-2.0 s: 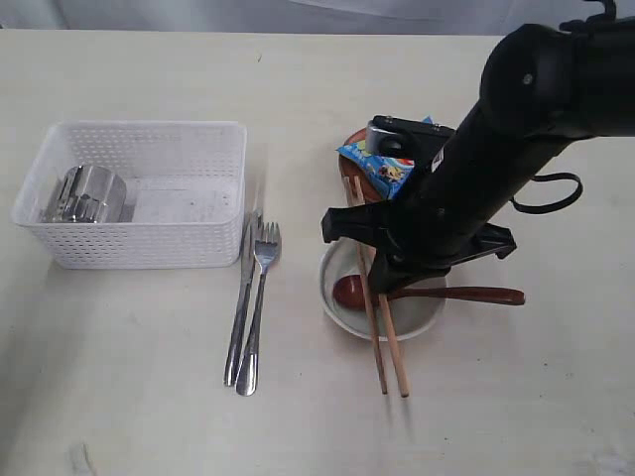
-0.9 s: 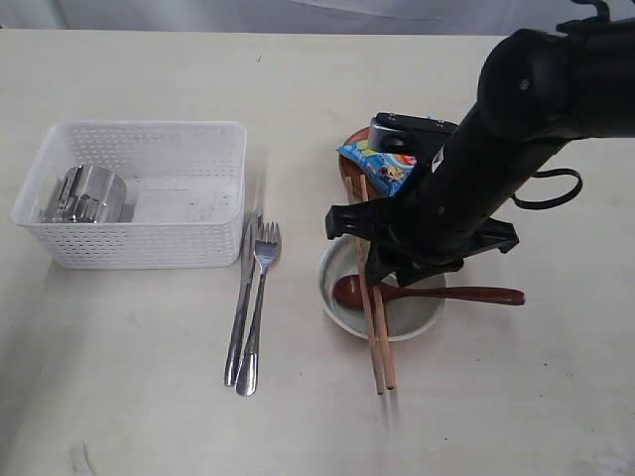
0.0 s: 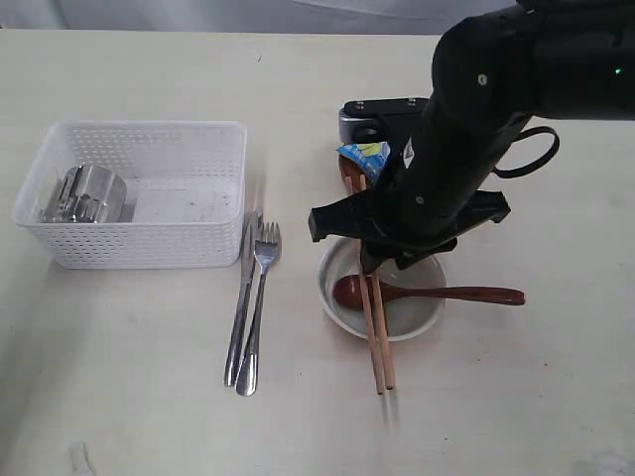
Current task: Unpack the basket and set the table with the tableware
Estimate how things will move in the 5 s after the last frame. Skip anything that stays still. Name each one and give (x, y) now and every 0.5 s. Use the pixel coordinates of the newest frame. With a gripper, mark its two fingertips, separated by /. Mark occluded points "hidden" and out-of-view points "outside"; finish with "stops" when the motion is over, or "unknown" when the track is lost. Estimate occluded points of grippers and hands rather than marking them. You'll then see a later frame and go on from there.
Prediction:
stainless steel cup: (87, 198) (87, 198) (87, 198) (87, 198) (87, 198) (87, 198) (87, 198) (87, 198) (92, 199) (100, 200) (106, 200)
robot's left gripper: outside outside outside outside outside outside outside (1, 174)/(15, 173) (50, 195)/(112, 195) (76, 198)/(132, 201) (84, 206)/(140, 205)
robot's right gripper: (362, 268)/(396, 264) (350, 267)/(385, 263) (348, 282)/(398, 275) (348, 283)/(397, 275) (346, 286)/(385, 279) (354, 286)/(394, 278) (349, 292)/(388, 282) (312, 227)/(360, 215) (294, 225)/(352, 209) (295, 230)/(351, 208) (292, 226)/(348, 205)

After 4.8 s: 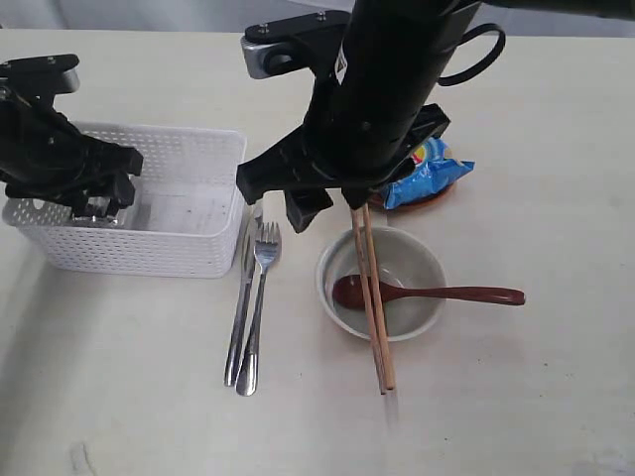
stainless steel cup: (103, 200) (110, 200) (126, 203) (143, 205) (149, 189) (147, 147) (145, 105) (140, 88) (140, 121) (140, 128) (136, 98)
robot's left gripper: (84, 205)/(139, 204) (89, 196)/(135, 197) (91, 165)/(124, 165) (112, 226)/(180, 225) (134, 212)/(190, 215) (122, 168)/(180, 173) (106, 99)/(169, 105) (111, 73)/(172, 80) (137, 133)/(190, 144) (137, 150)/(188, 168) (144, 109)/(195, 136)
robot's right gripper: (292, 226)/(348, 205) (292, 226)/(348, 204) (292, 226)/(348, 204) (292, 226)/(347, 204) (293, 227)/(347, 204) (292, 228)/(346, 205) (251, 216)/(307, 198) (201, 161)/(202, 161) (188, 127)/(188, 127) (186, 119)/(186, 119) (199, 108)/(200, 108)

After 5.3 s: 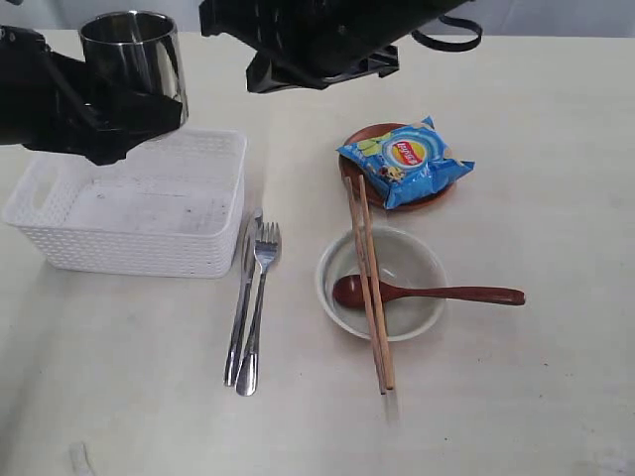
stainless steel cup: (135, 73) (135, 64) (136, 55) (138, 55) (135, 49) (128, 33) (170, 60) (244, 95) (282, 123) (276, 121) (263, 122)
white plastic basket: (132, 200) (134, 200) (136, 200) (134, 200) (128, 180) (156, 100) (293, 44) (337, 54) (363, 59) (365, 60) (366, 66)
robot's left gripper: (131, 88)/(186, 118) (132, 65)/(189, 95) (131, 60)/(188, 89) (132, 61)/(189, 89) (135, 62)/(191, 89) (99, 16)/(163, 47) (175, 67)/(224, 94) (279, 126)/(312, 156) (280, 127)/(315, 152) (273, 128)/(306, 158) (276, 139)/(313, 157)
robot's right gripper: (249, 88)/(250, 88) (243, 149)/(243, 149) (253, 143)/(262, 143) (224, 173)/(262, 175) (219, 157)/(224, 157) (252, 77)/(255, 78) (402, 38)/(404, 39) (436, 52)/(438, 53) (437, 54)/(439, 55) (437, 58)/(438, 59) (437, 61)/(438, 61)

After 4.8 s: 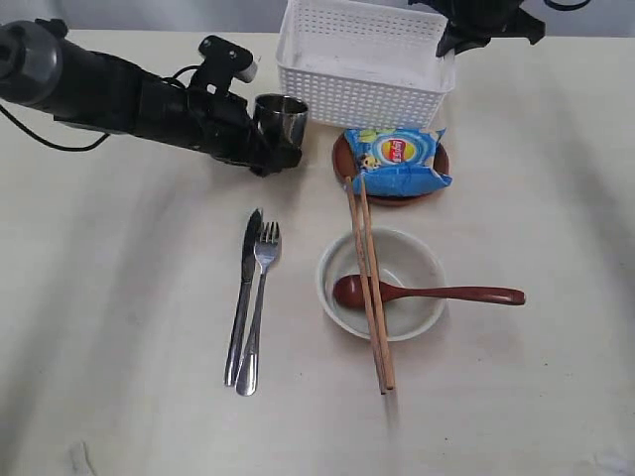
stainless steel cup: (279, 131) (240, 108) hidden (229, 63) (263, 116) (270, 142) stops
white plastic basket: (366, 61) (366, 73) (367, 79) (368, 83) (368, 83) (368, 83) (368, 83) (359, 56) (386, 35) (337, 21) (236, 42)
blue chip bag: (397, 163) (399, 170) (398, 173) (396, 176) (396, 177) (396, 177) (397, 177) stops
robot's left gripper: (274, 143)/(309, 164) (226, 113)/(267, 140) outside (219, 63)/(269, 81) (270, 123)/(309, 150) (272, 151)/(307, 180) (268, 147)/(305, 174) (267, 145)/(308, 173) (267, 113)/(310, 141) (239, 19)/(294, 54) outside
robot's right gripper: (437, 58)/(438, 59) (436, 66)/(438, 67) (437, 71)/(439, 72) (437, 73)/(438, 74) (437, 73)/(438, 73) (437, 73)/(438, 73) (437, 72)/(438, 73) (425, 57)/(427, 57) (465, 16)/(467, 16) outside outside

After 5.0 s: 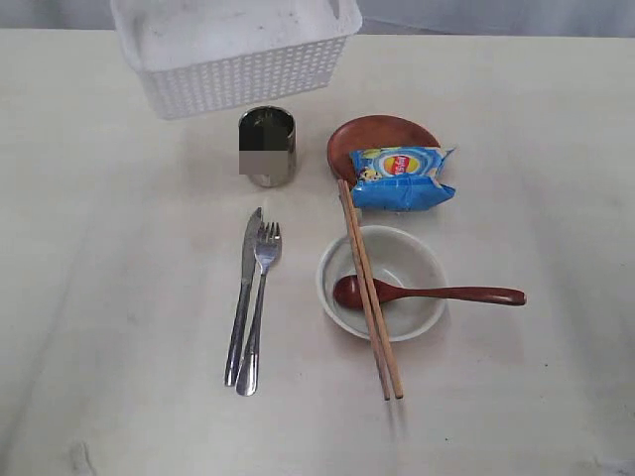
white plastic basket: (236, 42) (111, 159) (84, 263) (57, 230) stops
robot's left gripper: outside outside outside outside outside outside (25, 108)/(25, 108) (11, 155)/(11, 155) (11, 157)/(11, 157) outside outside
robot's right gripper: outside (135, 49)/(136, 47) (75, 159)/(76, 157) (42, 116)/(68, 84) outside outside outside outside stops

